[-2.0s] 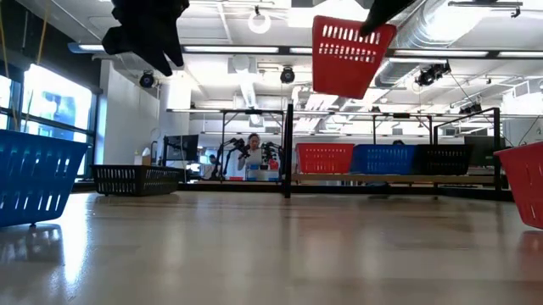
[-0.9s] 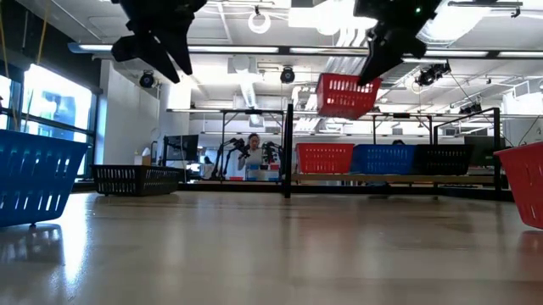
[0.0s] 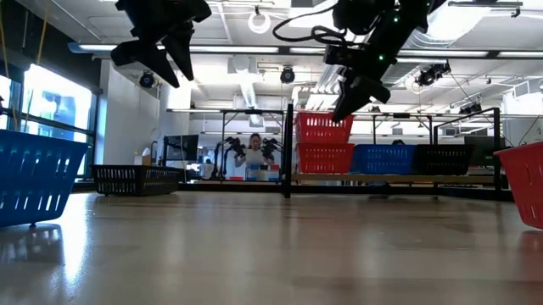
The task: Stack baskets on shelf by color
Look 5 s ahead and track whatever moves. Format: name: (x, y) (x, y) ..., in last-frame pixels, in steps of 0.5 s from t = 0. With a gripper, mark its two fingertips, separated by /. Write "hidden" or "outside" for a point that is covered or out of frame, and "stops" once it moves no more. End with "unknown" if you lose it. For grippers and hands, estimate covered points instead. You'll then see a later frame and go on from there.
red plastic basket: (324, 129) (325, 140) (325, 150) (325, 152) stops
blue plastic basket: (19, 178) (19, 178) (19, 178) (19, 178) (19, 178) (19, 178) (19, 178) (17, 178) (30, 178) (99, 161) (219, 117)
robot's left gripper: (179, 87)/(191, 81) (179, 87)/(191, 81) (179, 87)/(190, 81) (171, 83)/(184, 72) (93, 71)/(107, 59) outside outside outside outside (85, 153)/(86, 152) (201, 121)/(201, 121)
robot's right gripper: (333, 121)/(333, 121) (334, 135)/(334, 135) (335, 136)/(334, 133) (344, 116)/(344, 115) (341, 105)/(341, 105) (340, 87)/(340, 89) (348, 66)/(348, 71) (359, 52)/(358, 58) (367, 45)/(364, 52) (369, 41)/(362, 46) outside

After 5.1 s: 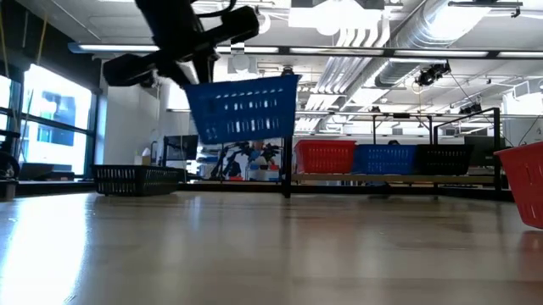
blue plastic basket: (243, 108) (259, 96) (259, 94) (254, 96) (250, 100) (246, 104) (245, 107) (269, 97) (281, 101) (309, 103) (346, 96)
robot's left gripper: (211, 115)/(211, 115) (229, 97)/(229, 96) (226, 98)/(226, 97) (223, 98)/(223, 98) (221, 99)/(221, 99) (222, 100)/(222, 100) (221, 102)/(221, 102) (241, 95)/(241, 95) (247, 92)/(249, 91) (244, 95)/(256, 89) (244, 93)/(257, 85)
robot's right gripper: outside outside (290, 33)/(284, 37) (263, 47)/(258, 51) (260, 86)/(256, 86) (256, 87)/(254, 89) (252, 69)/(252, 73) (262, 79)/(260, 82) (277, 96)/(276, 97) (292, 107)/(292, 107) (351, 77)/(351, 77)

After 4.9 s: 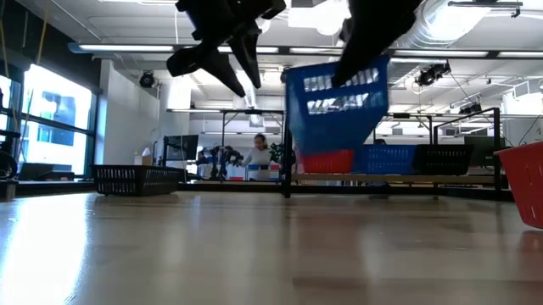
blue plastic basket: (336, 104) (386, 62) (400, 61) (396, 88) (386, 112) (380, 129) (378, 137) (381, 137) (383, 142) (384, 154) (384, 157)
robot's left gripper: (244, 95)/(256, 88) (245, 77)/(255, 70) (243, 75)/(252, 69) (240, 82)/(250, 77) (239, 85)/(249, 80) stops
robot's right gripper: (334, 84)/(334, 84) (381, 47)/(381, 47) (403, 56)/(403, 56) (399, 85)/(399, 85) (388, 106)/(388, 106) (385, 126)/(385, 126) (381, 132)/(381, 132) (382, 132)/(380, 131) (384, 133)/(381, 130) (386, 117)/(385, 116) (393, 97)/(393, 99)

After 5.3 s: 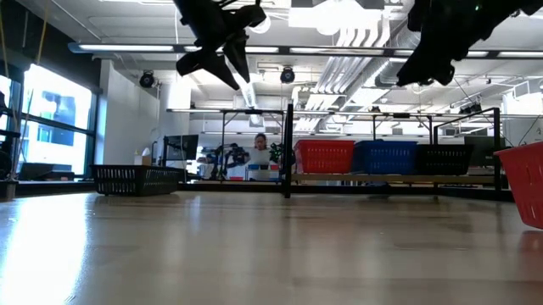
robot's left gripper: (238, 88)/(247, 83) (230, 91)/(238, 84) (226, 92)/(233, 86) stops
robot's right gripper: (397, 79)/(397, 84) (433, 31)/(433, 44) outside/(522, 9) outside outside outside outside outside outside outside outside

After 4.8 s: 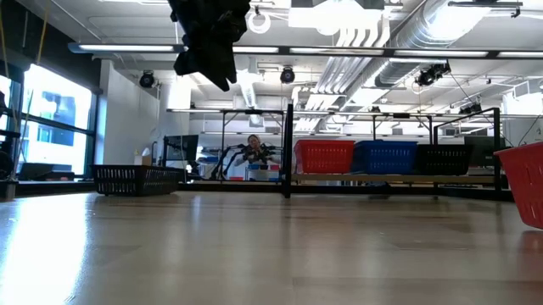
blue plastic basket: hidden (519, 51) (468, 67) (421, 85) (395, 106) (386, 117) (378, 128) (380, 137) (382, 146) (384, 153) (384, 153)
robot's left gripper: (227, 90)/(233, 84) (227, 90)/(233, 84) (227, 90)/(233, 83) (227, 90)/(233, 83) (227, 91)/(233, 85) (226, 92)/(234, 86) (225, 95)/(233, 90) (225, 96)/(232, 91) (225, 96)/(232, 91) (222, 96)/(229, 91) (163, 101)/(165, 98)
robot's right gripper: outside outside (478, 66)/(478, 66) (430, 85)/(430, 85) (405, 111)/(405, 111) (393, 131)/(393, 131) (382, 127)/(382, 127) (383, 131)/(383, 131) (382, 130)/(379, 129) (386, 116)/(382, 115) (386, 109)/(383, 109)

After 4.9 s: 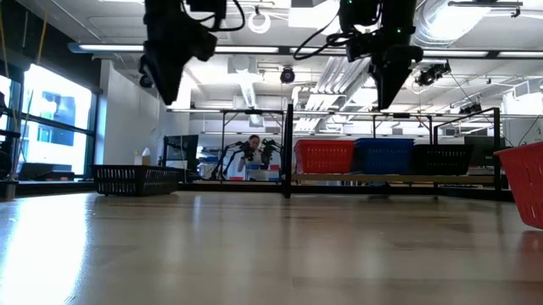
black plastic basket: (136, 180) (136, 180) (136, 180) (136, 180) (136, 180) (136, 180) (136, 180) (136, 180) (144, 178) (162, 157) (177, 131)
robot's left gripper: (170, 104)/(174, 101) (128, 118)/(125, 116) (118, 141)/(112, 141) (119, 146)/(111, 147) (118, 151)/(118, 153) (111, 154)/(118, 155) (112, 162)/(120, 164) (113, 171)/(122, 174) (122, 174)/(123, 174) (147, 146)/(147, 146) (159, 123)/(160, 123)
robot's right gripper: (385, 109)/(382, 109) (386, 109)/(383, 109) (381, 108)/(378, 108) (376, 108)/(374, 108) (375, 107)/(373, 108) (375, 107)/(373, 108) (375, 107)/(373, 108) (375, 108)/(374, 108) (378, 107)/(376, 108) (377, 100)/(373, 101) (348, 61)/(343, 66)

